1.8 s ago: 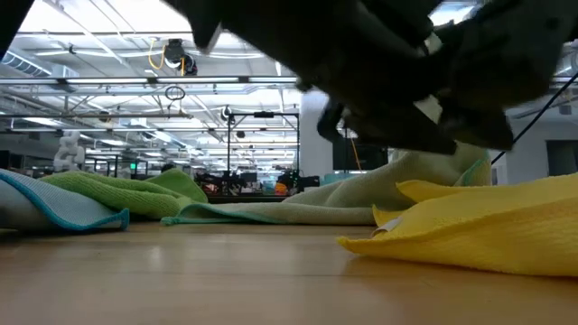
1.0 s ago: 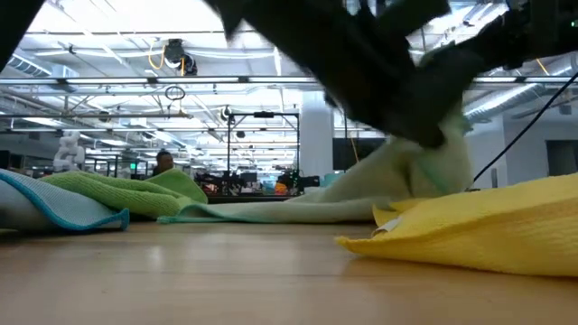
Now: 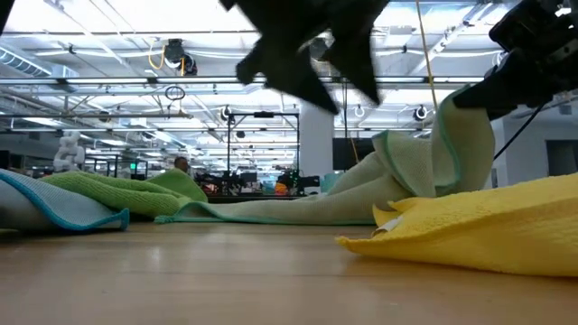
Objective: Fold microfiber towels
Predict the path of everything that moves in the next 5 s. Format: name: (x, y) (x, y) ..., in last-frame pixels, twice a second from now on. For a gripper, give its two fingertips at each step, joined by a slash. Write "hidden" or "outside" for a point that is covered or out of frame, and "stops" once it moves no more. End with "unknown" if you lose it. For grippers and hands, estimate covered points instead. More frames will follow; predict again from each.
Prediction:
pale green microfiber towel: (390, 182) (390, 182) (390, 179) (371, 126) (373, 70) (352, 117) (318, 152) (316, 167) (317, 172) (318, 174) (316, 167)
robot's left gripper: (337, 113)/(375, 105) (361, 132)/(407, 130) (374, 151)/(377, 151) outside outside (212, 1)/(212, 0) (224, 76)/(225, 77) (197, 118)/(197, 118) (208, 137)/(208, 137) (229, 115)/(230, 116) (233, 88)/(233, 88)
robot's right gripper: (452, 102)/(452, 102) (451, 99)/(451, 99) (450, 99)/(450, 99) outside outside outside (405, 58)/(405, 58) (431, 99)/(431, 99) (452, 127)/(452, 127) (410, 121)/(410, 121) (405, 108)/(405, 108)

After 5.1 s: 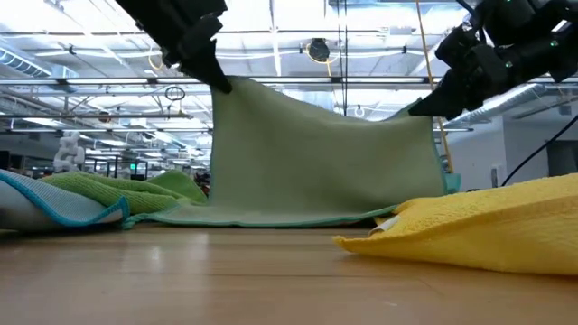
pale green microfiber towel: (316, 166) (317, 167) (318, 169) (318, 178) (316, 183) (313, 189) (309, 196) (304, 205) (300, 211) stops
robot's left gripper: (230, 91)/(230, 91) (238, 98)/(238, 98) (224, 109)/(224, 109) (224, 133)/(224, 133) (213, 139)/(213, 139) (211, 157)/(211, 157) (213, 155)/(214, 155) (200, 157)/(200, 154) (233, 116)/(233, 110) (231, 163)/(237, 162) (219, 189)/(224, 187)
robot's right gripper: (408, 112)/(408, 112) (405, 106)/(405, 106) (430, 126)/(430, 126) (442, 139)/(442, 139) (451, 151)/(451, 151) (461, 172)/(461, 172) (477, 181)/(475, 183) (521, 154)/(489, 180) (464, 149)/(453, 157) (435, 140)/(433, 142) (438, 163)/(435, 167)

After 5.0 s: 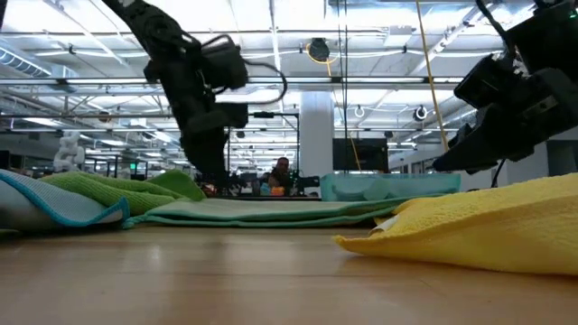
pale green microfiber towel: (298, 212) (298, 211) (288, 203) (280, 197) (280, 196) (281, 196) (289, 192) (298, 187) (305, 182) stops
robot's left gripper: (219, 189)/(224, 187) (208, 210)/(208, 210) (224, 159)/(224, 159) (222, 153)/(222, 153) (229, 147)/(229, 147) (227, 147)/(227, 147) (181, 177)/(191, 179) (207, 179)/(218, 176) (228, 150)/(241, 144) (229, 169)/(239, 154) (220, 201)/(231, 184)
robot's right gripper: (438, 163)/(435, 167) (397, 108)/(395, 113) (283, 103)/(282, 112) (233, 135)/(231, 145) (229, 142)/(228, 148) (234, 150)/(233, 151) (270, 141)/(269, 141) (294, 122)/(293, 122) stops

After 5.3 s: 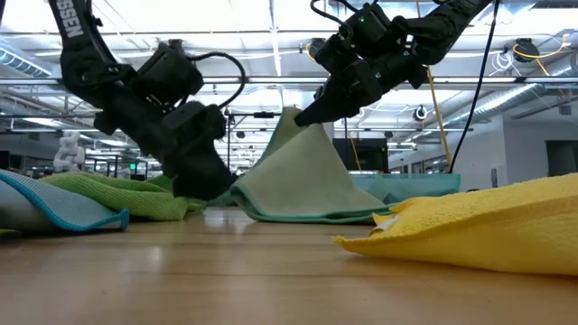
pale green microfiber towel: (307, 182) (307, 182) (312, 164) (310, 127) (310, 106) (284, 138) (264, 168) (264, 180) stops
robot's left gripper: (234, 204)/(237, 188) (237, 187)/(237, 187) (226, 128)/(227, 128) (218, 50)/(218, 49) outside (220, 50)/(220, 50) (220, 111)/(220, 111) (215, 140)/(215, 140) stops
robot's right gripper: (294, 122)/(294, 122) (295, 123)/(294, 123) (278, 92)/(278, 93) (267, 39)/(267, 40) outside (270, 30)/(270, 31) (282, 117)/(282, 117) (277, 149)/(278, 150) (288, 137)/(292, 140) (297, 141)/(299, 142) (291, 133)/(289, 132)

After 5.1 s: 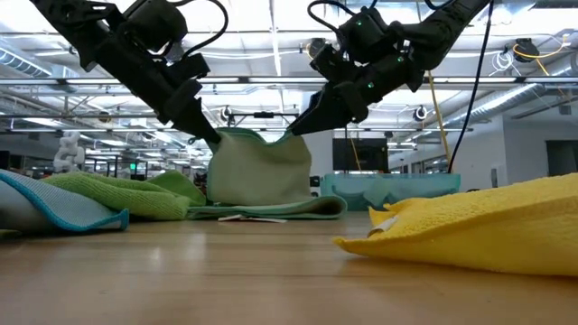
pale green microfiber towel: (264, 181) (264, 181) (264, 179) (262, 177) (261, 175) (261, 178) (262, 186) (263, 190) (263, 190) (263, 198) (262, 205)
robot's left gripper: (219, 140)/(219, 140) (220, 139)/(220, 139) (218, 137)/(219, 137) (223, 129)/(223, 129) (216, 119)/(217, 119) (216, 129)/(216, 128) (210, 149)/(210, 148) (209, 165)/(209, 165) (207, 163)/(207, 163) (204, 166)/(205, 164) (235, 130)/(238, 123)
robot's right gripper: (291, 133)/(289, 132) (287, 140)/(286, 138) (285, 123)/(286, 123) (294, 123)/(294, 123) (294, 114)/(294, 114) (293, 122)/(293, 122) (299, 144)/(299, 144) (312, 164)/(312, 164) (312, 165)/(312, 167) (323, 162)/(318, 177) (297, 130)/(294, 143)

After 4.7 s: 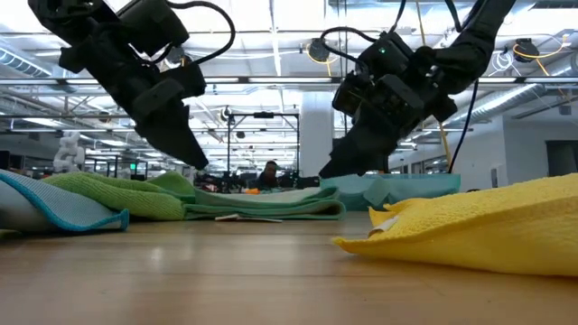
pale green microfiber towel: (262, 205) (262, 205) (259, 207) (258, 207) (258, 208) (262, 210) (269, 210) (271, 209) (272, 210) stops
robot's left gripper: (204, 167)/(206, 164) (236, 152)/(239, 149) (231, 216)/(232, 216) (245, 137)/(244, 135) (249, 171)/(250, 170) (248, 216)/(249, 216) (247, 150)/(250, 148) (242, 186)/(247, 179) (225, 209)/(228, 205) (226, 216)/(226, 216) (232, 213)/(231, 213)
robot's right gripper: (329, 158)/(322, 175) (285, 160)/(284, 165) (290, 218)/(290, 218) (286, 175)/(286, 175) (285, 164)/(285, 164) (290, 225)/(290, 225) (308, 145)/(310, 147) (327, 168)/(334, 173) (329, 173)/(339, 182) (336, 188)/(356, 204) (329, 190)/(350, 202)

